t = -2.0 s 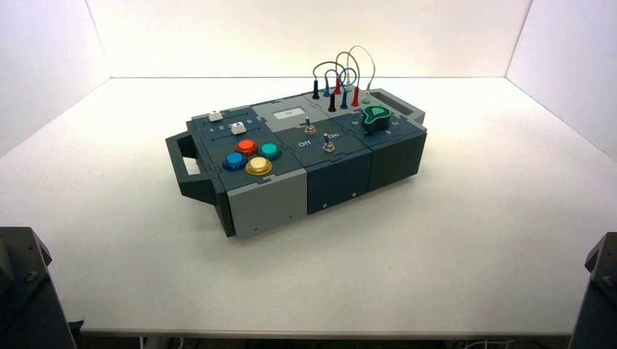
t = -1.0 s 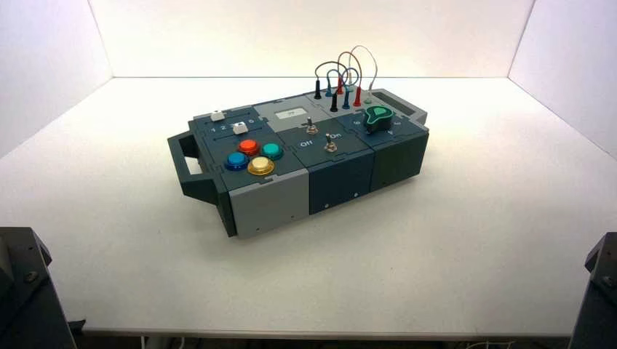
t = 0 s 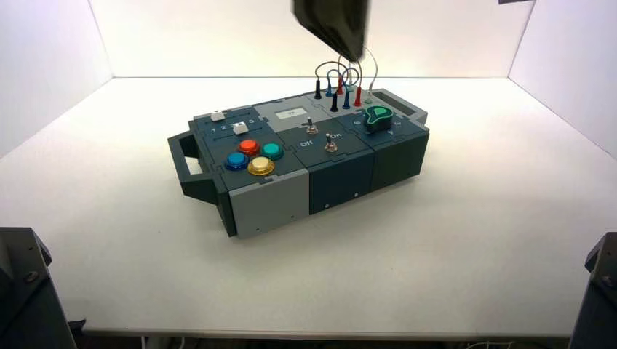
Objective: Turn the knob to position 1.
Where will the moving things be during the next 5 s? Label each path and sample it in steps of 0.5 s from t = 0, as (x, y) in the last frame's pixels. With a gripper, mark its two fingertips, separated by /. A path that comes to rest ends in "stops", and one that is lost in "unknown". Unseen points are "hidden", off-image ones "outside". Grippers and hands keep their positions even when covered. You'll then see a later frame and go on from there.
right gripper: (353, 61)/(359, 61) (359, 84)/(364, 84) (364, 108)/(369, 108) (370, 131)/(374, 131) (371, 129)/(375, 129) (372, 126)/(376, 126) (380, 133)/(384, 133) (384, 133)/(388, 133) (377, 127)/(381, 127) (370, 121)/(374, 121) (363, 120)/(367, 120)

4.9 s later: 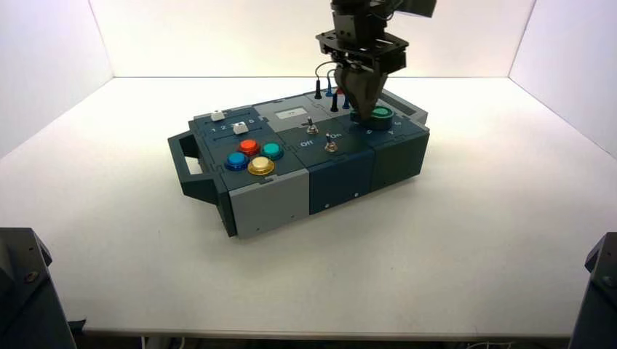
right gripper: (363, 120)/(367, 120) (360, 121)/(363, 121) (355, 119)/(359, 119) (352, 116)/(356, 116) stops

